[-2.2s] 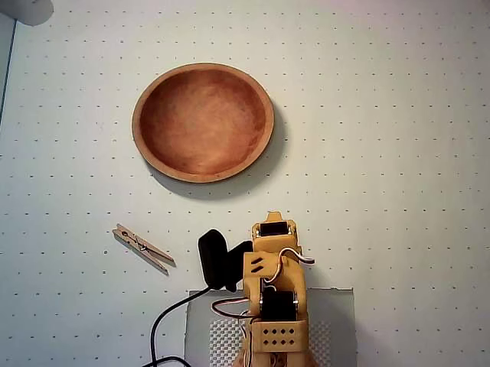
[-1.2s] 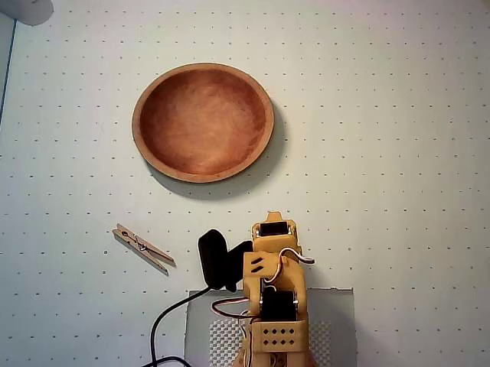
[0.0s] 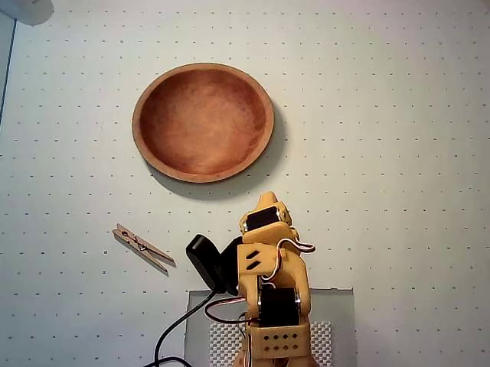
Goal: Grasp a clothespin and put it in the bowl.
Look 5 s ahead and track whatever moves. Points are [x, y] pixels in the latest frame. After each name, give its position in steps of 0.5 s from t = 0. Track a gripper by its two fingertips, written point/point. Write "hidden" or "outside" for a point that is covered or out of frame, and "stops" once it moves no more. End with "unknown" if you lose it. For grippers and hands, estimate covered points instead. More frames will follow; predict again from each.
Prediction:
gripper: [270, 191]/[270, 191] [270, 163]/[270, 163] [250, 211]/[250, 211] [221, 219]/[221, 219] [166, 250]/[166, 250] [155, 249]/[155, 249] [160, 224]/[160, 224] [137, 216]/[137, 216] [123, 224]/[123, 224] [127, 238]/[127, 238] [126, 245]/[119, 253]

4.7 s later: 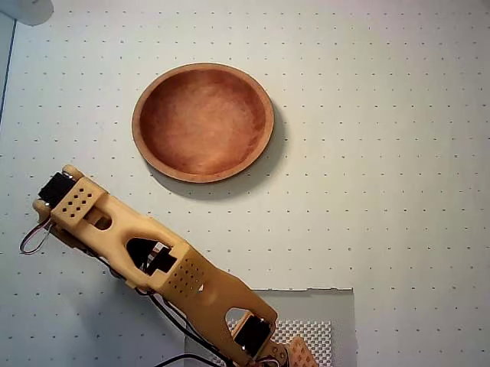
gripper: [125, 244]/[125, 244] [127, 245]/[117, 258] [136, 229]/[125, 240] [140, 226]/[114, 250] [140, 224]/[105, 257] [140, 225]/[106, 257] [145, 231]/[111, 263] [150, 236]/[117, 268] [150, 236]/[117, 268] [151, 237]/[135, 251] [150, 236]/[143, 243]

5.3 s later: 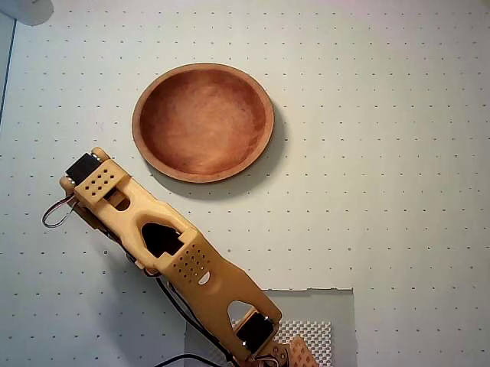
gripper: [150, 236]/[143, 242] [122, 204]/[114, 211] [121, 170]/[112, 177] [182, 137]/[171, 141] [218, 145]/[209, 147] [214, 137]/[205, 140] [215, 113]/[205, 115] [215, 106]/[206, 108] [216, 114]/[207, 116] [216, 114]/[206, 116] [216, 114]/[197, 118]

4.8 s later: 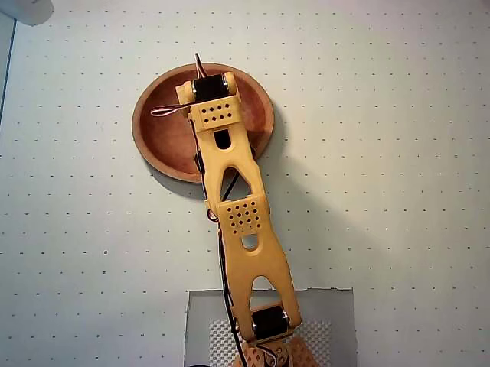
gripper: [216, 114]/[197, 118] [214, 131]/[194, 136] [216, 139]/[196, 144] [227, 167]/[205, 173] [252, 202]/[234, 205] [278, 223]/[278, 223] [274, 226]/[274, 226] [273, 214]/[273, 214] [271, 187]/[271, 187] [269, 188]/[269, 188] [268, 201]/[268, 201]

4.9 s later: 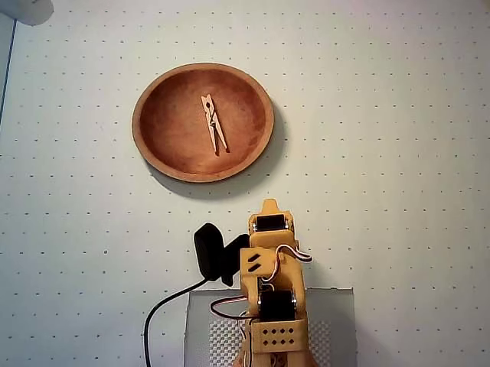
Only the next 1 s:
gripper: [268, 201]/[268, 201] [268, 217]/[268, 217] [268, 217]/[268, 217]

